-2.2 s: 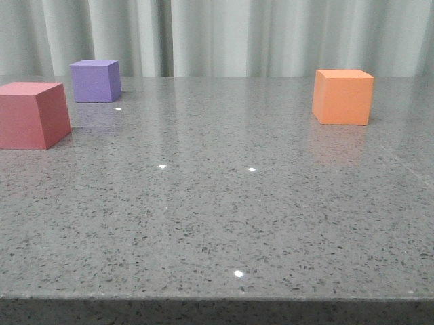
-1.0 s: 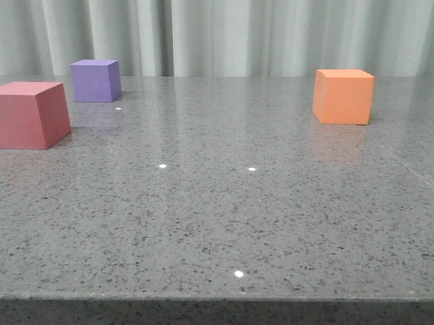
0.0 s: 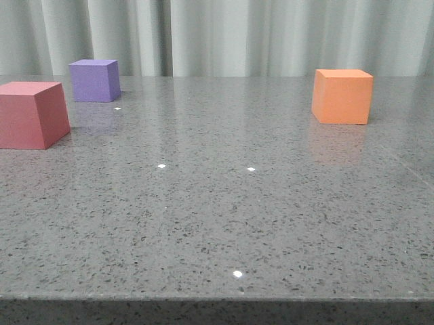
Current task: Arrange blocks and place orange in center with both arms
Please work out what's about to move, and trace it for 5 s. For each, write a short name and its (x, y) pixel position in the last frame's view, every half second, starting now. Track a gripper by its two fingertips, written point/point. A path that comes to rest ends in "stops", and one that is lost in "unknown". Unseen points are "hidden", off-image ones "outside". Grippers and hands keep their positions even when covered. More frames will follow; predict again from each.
orange block: (342, 96) (344, 96) (345, 96) (294, 80) (230, 60) (204, 79) (183, 94) stops
right gripper: outside (346, 43)/(399, 49) (320, 92)/(379, 93) (267, 85)/(322, 86) (204, 64)/(255, 65) (179, 83)/(229, 85) (156, 96)/(209, 100) (180, 52)/(244, 54) outside outside outside

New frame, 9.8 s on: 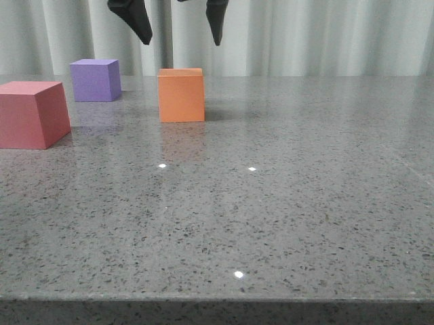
orange block: (181, 95) (179, 92) (176, 89) (132, 70) (77, 47) (60, 52) (68, 76) (71, 90) stops
left gripper: (146, 44)/(218, 45) (150, 65)/(210, 68) (153, 86)/(202, 91) (108, 72)/(159, 77) (52, 48)/(106, 54) (36, 52)/(89, 59) (47, 75)/(96, 83) (51, 89)/(98, 98) (39, 60)/(97, 67) (26, 29)/(95, 35) outside

